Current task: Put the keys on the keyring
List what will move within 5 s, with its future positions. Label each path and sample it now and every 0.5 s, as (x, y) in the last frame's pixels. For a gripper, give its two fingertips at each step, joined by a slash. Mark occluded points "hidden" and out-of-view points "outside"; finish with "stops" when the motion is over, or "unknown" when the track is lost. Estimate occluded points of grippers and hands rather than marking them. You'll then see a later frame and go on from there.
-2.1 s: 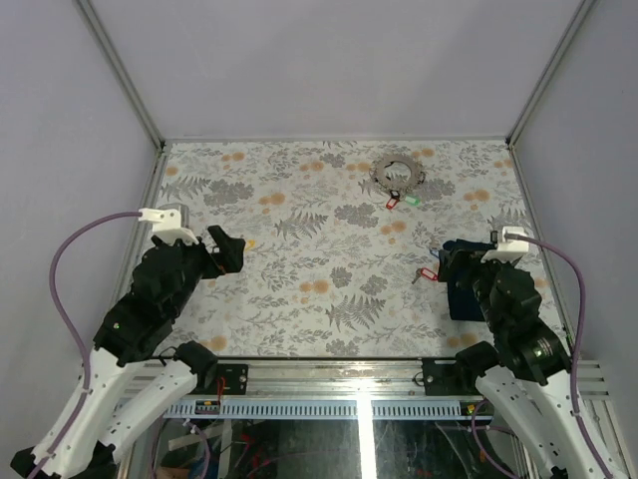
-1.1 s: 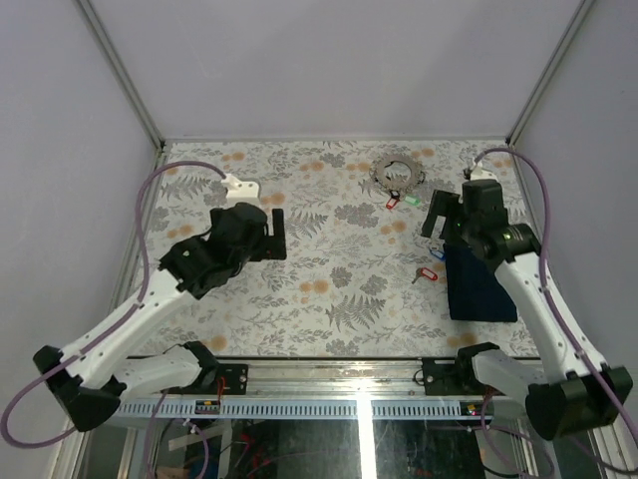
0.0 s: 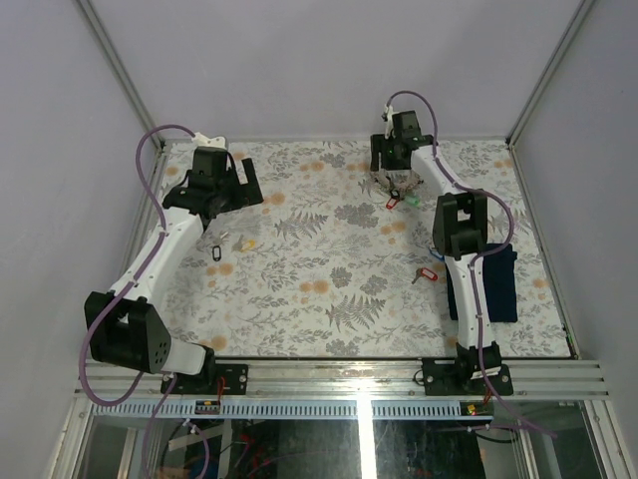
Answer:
large metal keyring with tagged keys: (398, 176) (396, 177) (386, 190) (368, 227) (365, 275) (366, 290) stops
robot's left gripper: (223, 201)/(256, 192) (223, 201)/(256, 193) (224, 202)/(257, 193) (220, 215)/(253, 205) (221, 222)/(253, 210) (225, 229)/(257, 217) (218, 225)/(250, 213) stops
robot's right gripper: (372, 170)/(392, 169) (370, 176)/(382, 176) (361, 193)/(367, 190) (349, 239)/(354, 236) (345, 289)/(348, 286) (350, 289)/(357, 283) (343, 270)/(355, 264) (339, 289)/(356, 283) (339, 291)/(349, 285) (341, 290)/(347, 286) (342, 289)/(342, 289)

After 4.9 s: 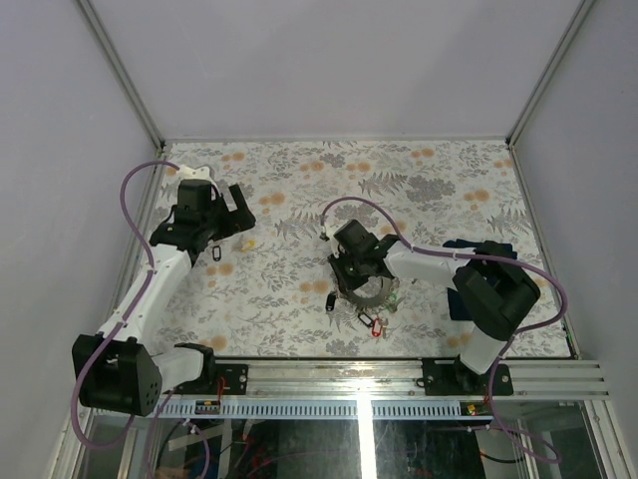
large metal keyring with tagged keys: (366, 287) (372, 294) (377, 297) (378, 297) (377, 297) (374, 298) (359, 292) (332, 277) (331, 276) (337, 279) (332, 279)
robot's left gripper: (220, 227)/(252, 216) (222, 228)/(253, 217) (222, 228)/(253, 217) (222, 228)/(253, 217) (223, 228)/(253, 217) (223, 228)/(253, 217) (252, 220)/(283, 217) (284, 227)/(303, 243) (317, 253)/(318, 257) (321, 252)/(322, 259) (317, 252)/(321, 266)
robot's right gripper: (342, 290)/(344, 288) (350, 299)/(350, 299) (351, 282)/(358, 277) (346, 286)/(353, 281) (347, 287)/(352, 283) (348, 284)/(348, 284) (346, 270)/(346, 270) (345, 259)/(345, 259) (341, 259)/(341, 259) (337, 259)/(337, 259) (334, 254)/(334, 254)

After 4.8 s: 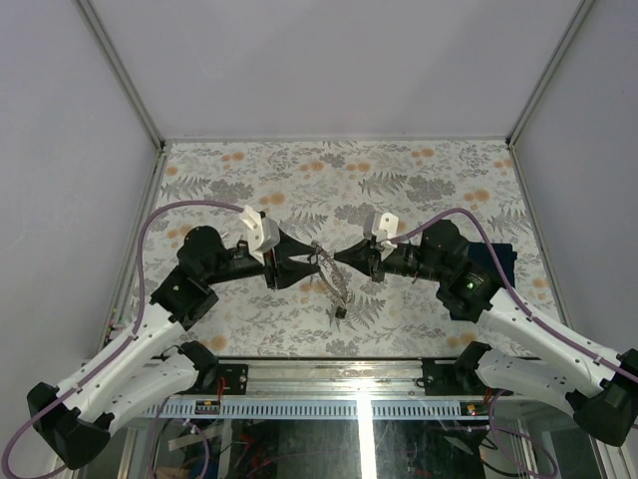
large metal keyring with tagged keys: (332, 279) (332, 279) (335, 276) (337, 284) (327, 291) (323, 295) (324, 295) (324, 297) stops
robot's left gripper: (318, 251)/(322, 266) (319, 250)/(324, 262) (324, 249)/(328, 259) (331, 255)/(331, 256) (326, 260)/(327, 260) (322, 272)/(322, 272) (322, 282)/(323, 282) stops
robot's right gripper: (335, 256)/(335, 256) (335, 252)/(335, 252) (335, 251)/(335, 251) (336, 251)/(336, 251) (341, 244)/(344, 237) (349, 260)/(353, 247) (334, 282)/(334, 274) (331, 280)/(331, 272) (327, 285)/(326, 276) stops

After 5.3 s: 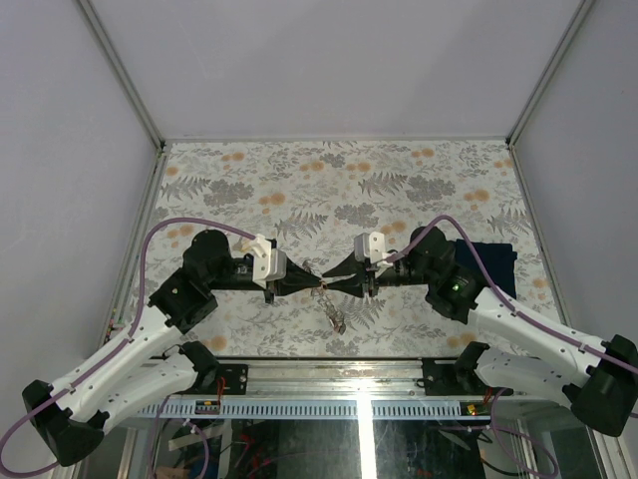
robot's left gripper: (323, 282)/(323, 282) (323, 280)/(323, 280) (321, 274)/(321, 274) (321, 272)/(321, 272) (320, 271)/(320, 272) (314, 257)/(319, 278) (312, 265)/(314, 277) (321, 268)/(323, 278) (323, 273)/(323, 273) (319, 278)/(319, 279) (316, 289)/(316, 289)
robot's right gripper: (323, 286)/(323, 277) (325, 283)/(325, 275) (332, 279)/(333, 270) (324, 278)/(325, 272) (322, 276)/(322, 274) (323, 275)/(323, 275) (325, 269)/(325, 269) (323, 270)/(323, 270) (323, 272)/(323, 272) (342, 278)/(343, 266) (342, 277)/(342, 266)

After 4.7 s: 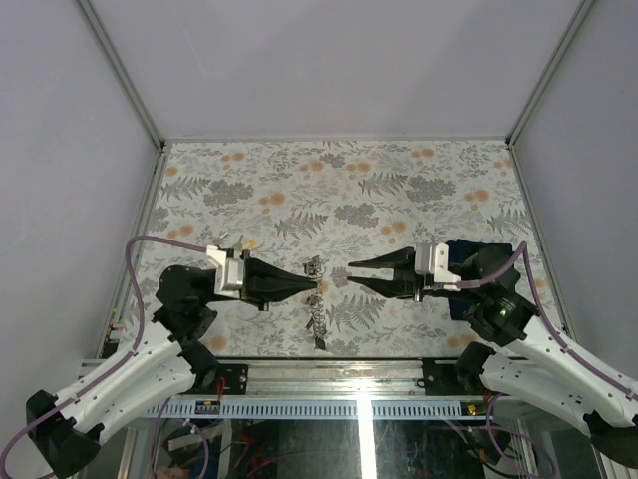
large metal keyring with tagged keys: (316, 302) (315, 305) (314, 306) (314, 307) (313, 308) (318, 304) (327, 304) (329, 319) (324, 318) stops
robot's left gripper: (317, 283)/(317, 283) (315, 292)/(315, 292) (314, 292)/(314, 292) (315, 292)/(315, 292) (315, 293)/(315, 293) (315, 282)/(315, 291) (319, 274)/(319, 285) (320, 262)/(322, 272) (291, 248)/(299, 249) (245, 242)/(268, 242) (215, 249)/(240, 245)
robot's right gripper: (347, 276)/(348, 265) (331, 286)/(331, 276) (320, 298)/(319, 288) (316, 295)/(315, 288) (314, 292)/(314, 290) (316, 284)/(316, 284) (332, 282)/(332, 282) (339, 272)/(339, 272) (341, 299)/(343, 290) (319, 331)/(316, 324) (309, 339)/(305, 334)

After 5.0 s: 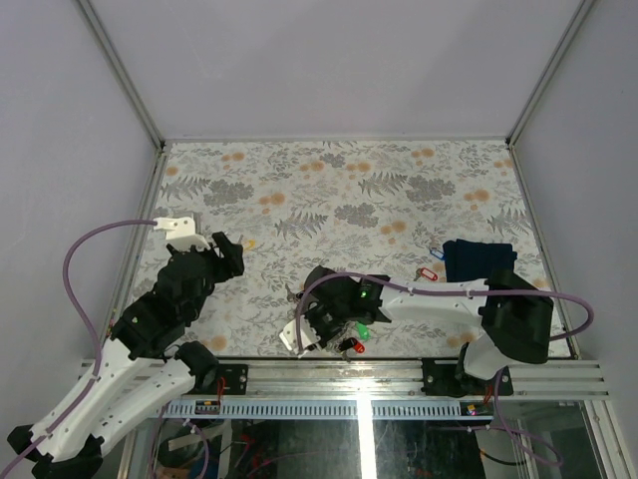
large metal keyring with tagged keys: (324, 318) (324, 318) (324, 318) (324, 318) (324, 318) (324, 318) (325, 317) (319, 331) (341, 318) (352, 313) (341, 315)
robot's left gripper: (215, 249)/(240, 245) (214, 250)/(241, 245) (215, 251)/(242, 246) (215, 251)/(243, 246) (215, 251)/(243, 246) (215, 251)/(244, 246) (238, 253)/(268, 255) (266, 251)/(289, 259) (271, 250)/(293, 256) (242, 248)/(268, 248) (228, 250)/(257, 248)
robot's right gripper: (308, 339)/(305, 334) (313, 344)/(307, 337) (314, 347)/(307, 340) (315, 349)/(308, 342) (313, 346)/(311, 344) (306, 343)/(306, 343) (310, 330)/(310, 330) (322, 314)/(322, 314) (347, 299)/(347, 299) (329, 301)/(329, 301) (307, 304)/(308, 291)

